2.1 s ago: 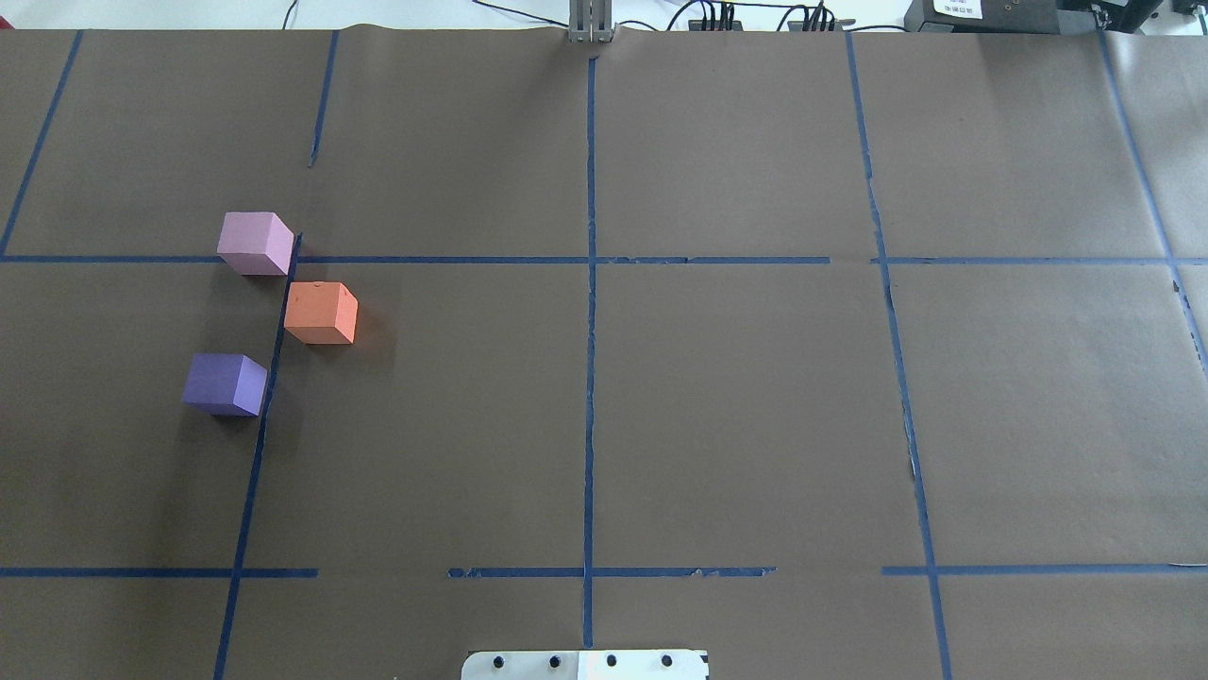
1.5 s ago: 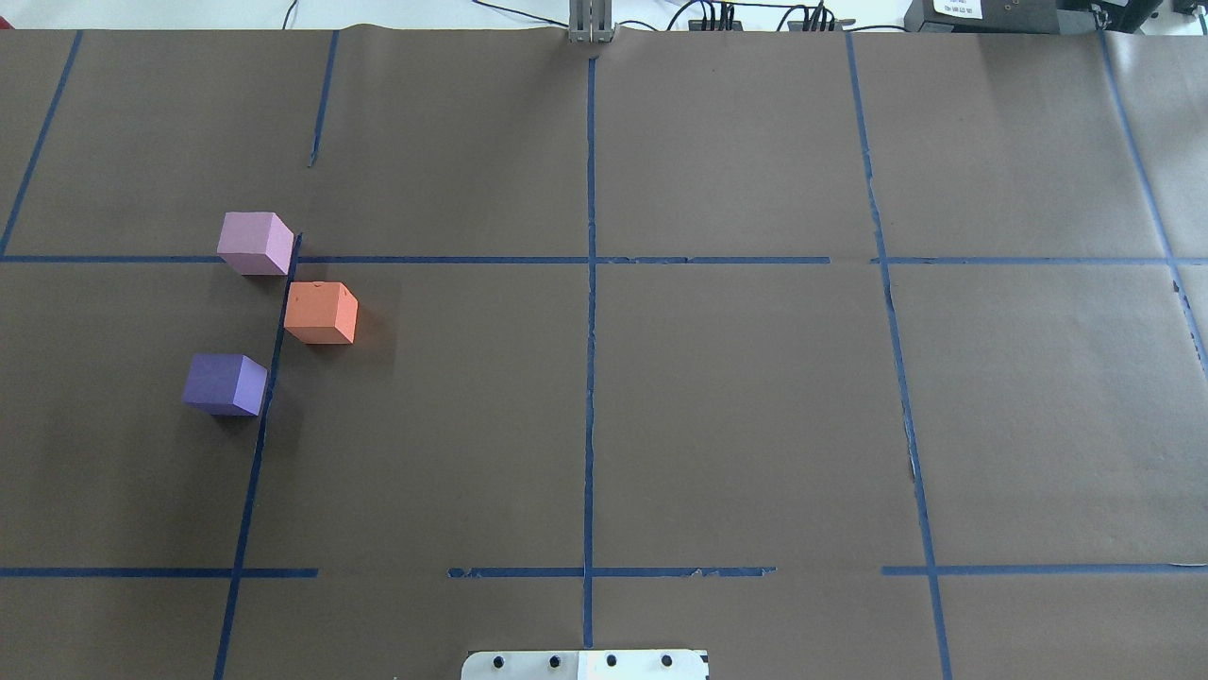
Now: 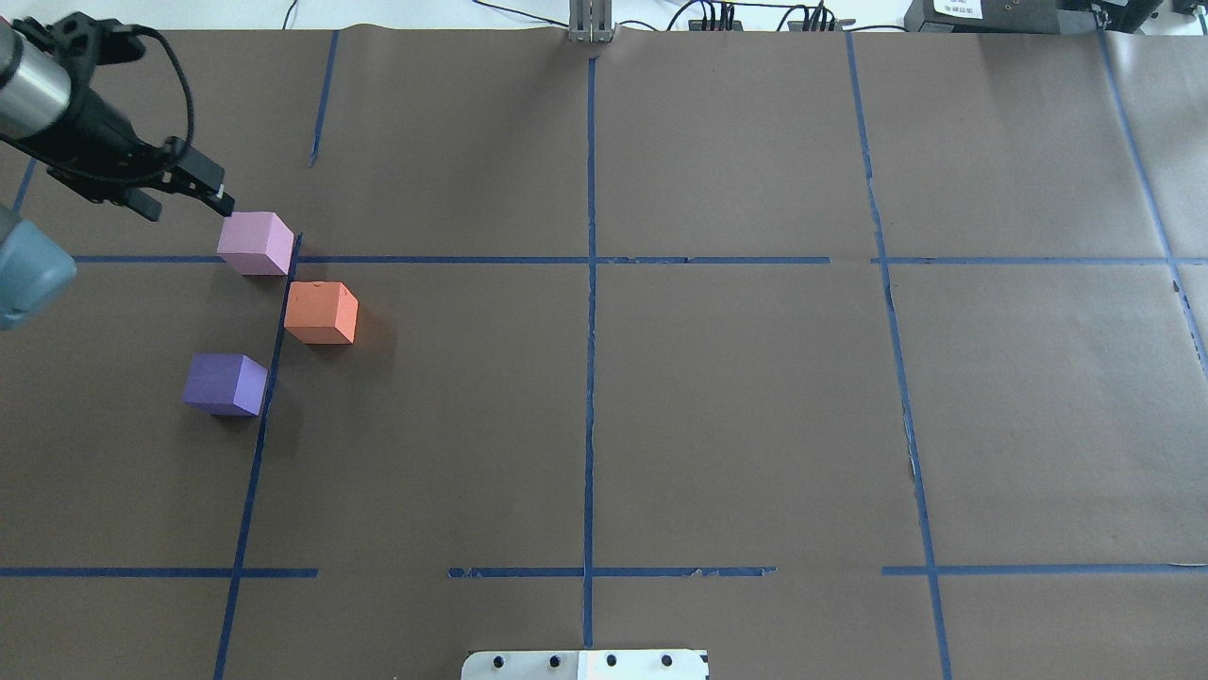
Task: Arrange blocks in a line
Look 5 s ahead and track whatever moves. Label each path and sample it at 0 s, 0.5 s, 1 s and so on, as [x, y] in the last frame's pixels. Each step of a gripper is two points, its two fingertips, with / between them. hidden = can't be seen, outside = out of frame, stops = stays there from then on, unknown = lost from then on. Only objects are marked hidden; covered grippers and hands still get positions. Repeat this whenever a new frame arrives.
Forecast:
orange block: [321, 312] [321, 312] [321, 312] [321, 312] [321, 312] [321, 312] [322, 312] [315, 300] [268, 284] [244, 283] [233, 289]
robot's left gripper: [173, 224]/[241, 223] [243, 291]/[309, 290] [261, 302]/[329, 301] [272, 313]/[340, 311] [275, 314]/[342, 312] [281, 312]/[345, 311] [292, 309]/[340, 308] [294, 300]/[335, 299] [244, 272]/[285, 272] [202, 273]/[244, 275] [189, 287]/[231, 289]

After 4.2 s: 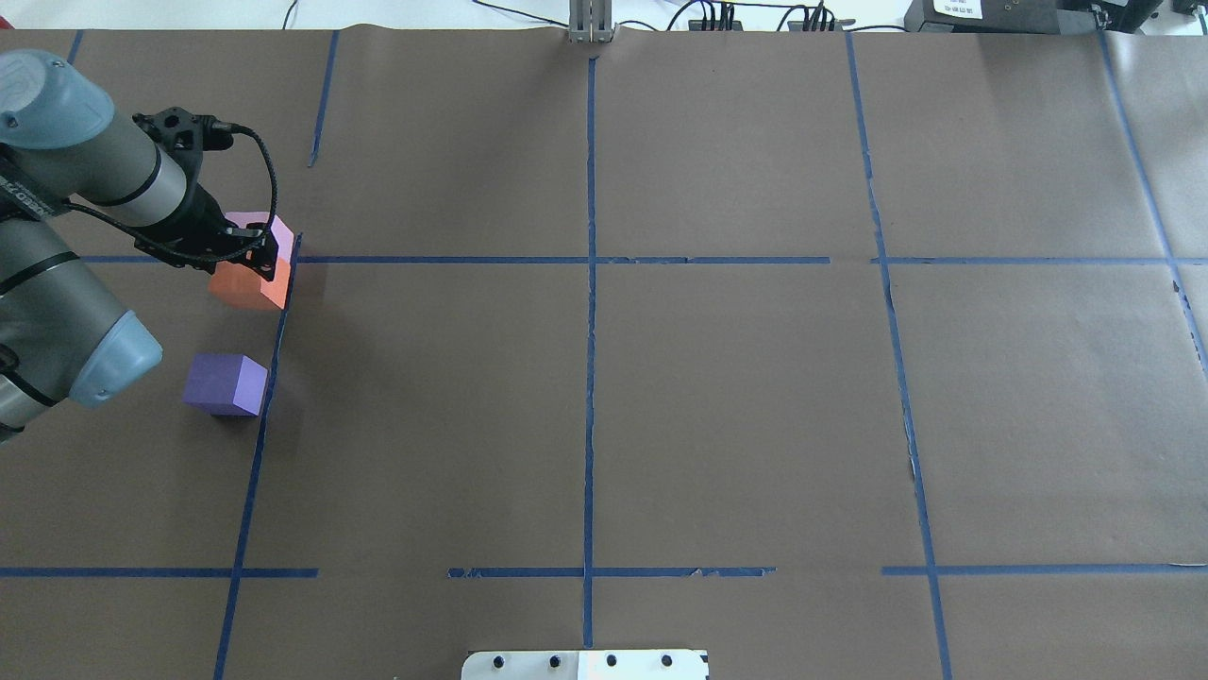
orange block: [251, 280] [240, 285] [230, 291] [224, 294] [228, 294] [232, 293] [235, 294] [240, 297] stops
robot's left gripper: [226, 271]/[267, 273] [197, 277]/[239, 279] [190, 288]/[232, 290] [195, 287]/[238, 289] [201, 285]/[243, 287] [204, 287]/[246, 288] [207, 287]/[250, 288] [210, 290]/[255, 292] [212, 295]/[259, 297] [210, 294]/[261, 297] [206, 298]/[273, 301]

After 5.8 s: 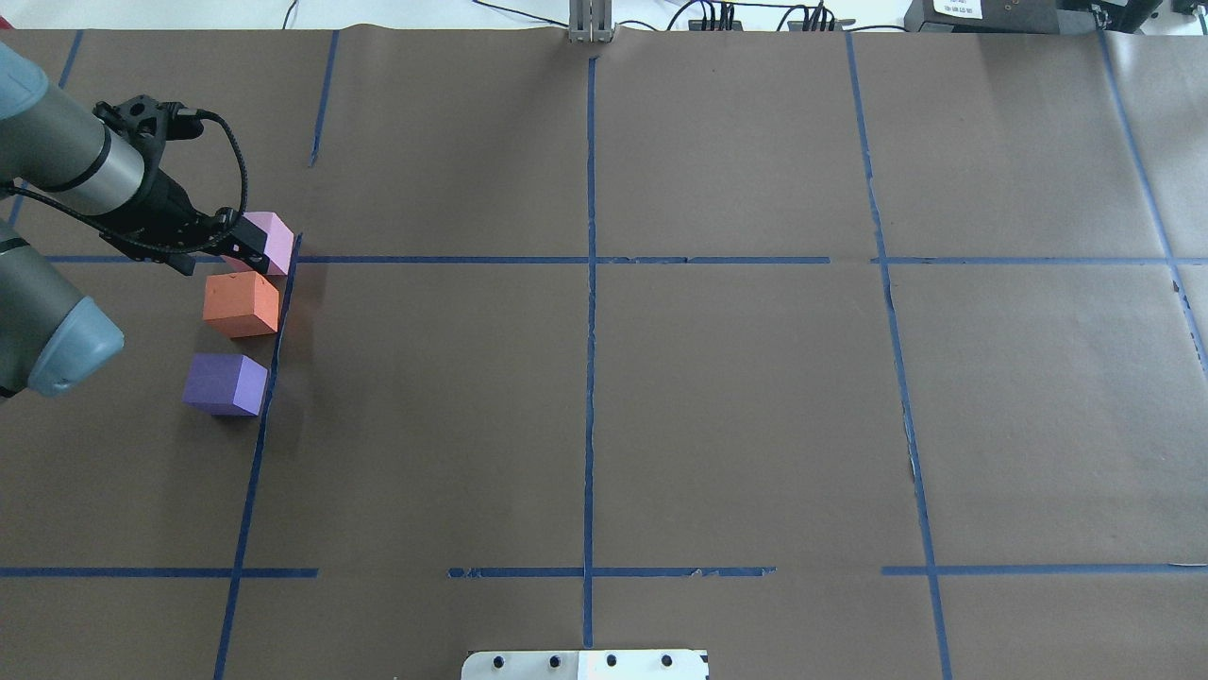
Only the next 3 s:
robot's left gripper: [192, 267]/[261, 268] [123, 229]/[195, 231] outside/[15, 189] outside outside outside outside

